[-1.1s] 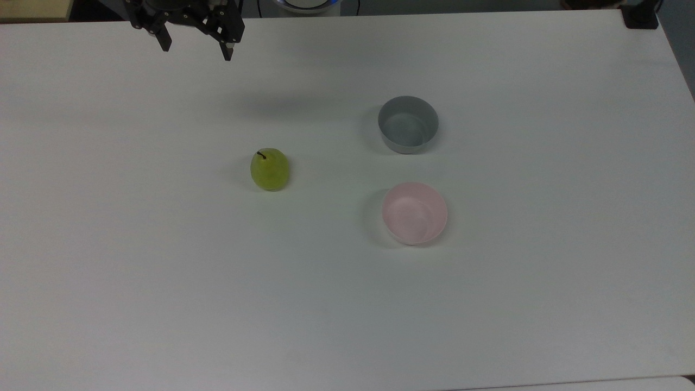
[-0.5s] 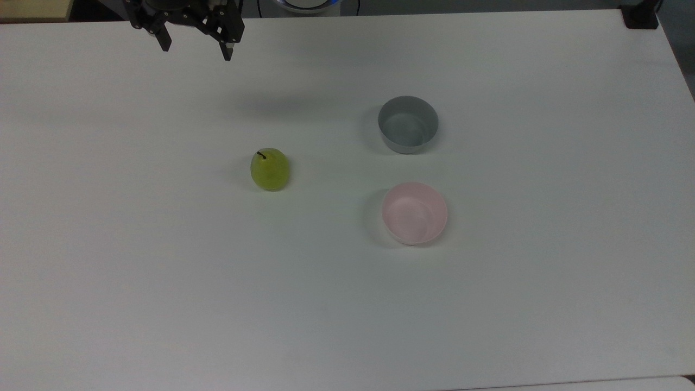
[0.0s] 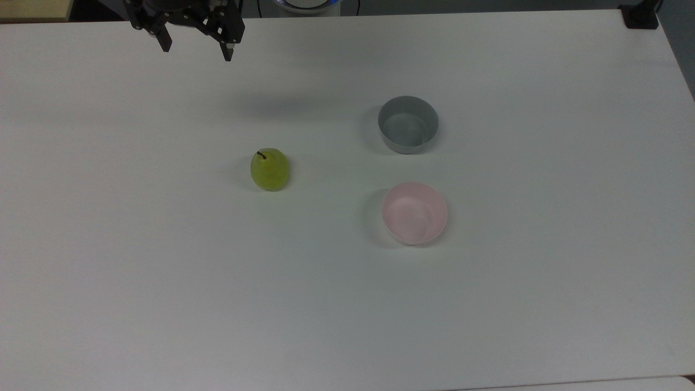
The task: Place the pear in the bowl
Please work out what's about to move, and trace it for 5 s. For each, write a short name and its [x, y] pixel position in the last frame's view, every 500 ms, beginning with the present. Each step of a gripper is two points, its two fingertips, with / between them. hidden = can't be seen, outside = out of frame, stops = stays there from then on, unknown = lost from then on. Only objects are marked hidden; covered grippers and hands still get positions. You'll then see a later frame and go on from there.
green pear: [270, 169] [270, 169] [270, 169] [270, 169] [270, 169] [267, 170] [260, 153] [254, 130] [280, 129] [347, 149] [390, 175]
gripper: [172, 50]/[228, 58] [185, 70]/[239, 76] [207, 114]/[259, 115] [232, 149]/[281, 148] [233, 156]/[280, 154] [242, 168]/[282, 166] [249, 169]/[281, 168] [231, 118]/[268, 118] [255, 119]/[292, 121] [330, 138]/[368, 142] [375, 165]/[413, 170]

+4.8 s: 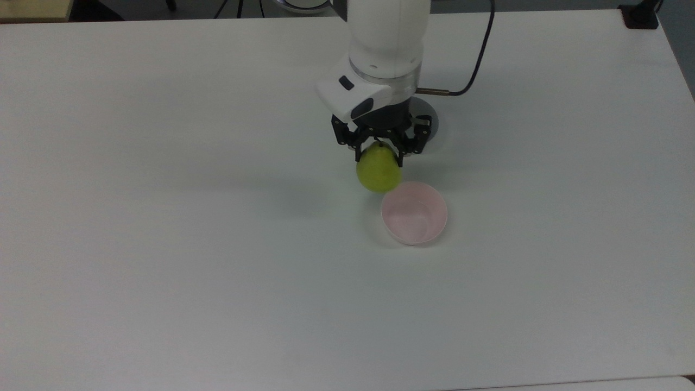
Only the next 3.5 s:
green pear: [379, 168] [403, 183] [408, 200] [412, 211] stops
gripper: [361, 158]/[398, 163] [388, 175]/[424, 180] [397, 192]/[431, 198] [397, 202]/[433, 209] [397, 199]/[446, 207] [366, 172]/[420, 180] [287, 109]/[345, 114] [207, 88]/[264, 94]

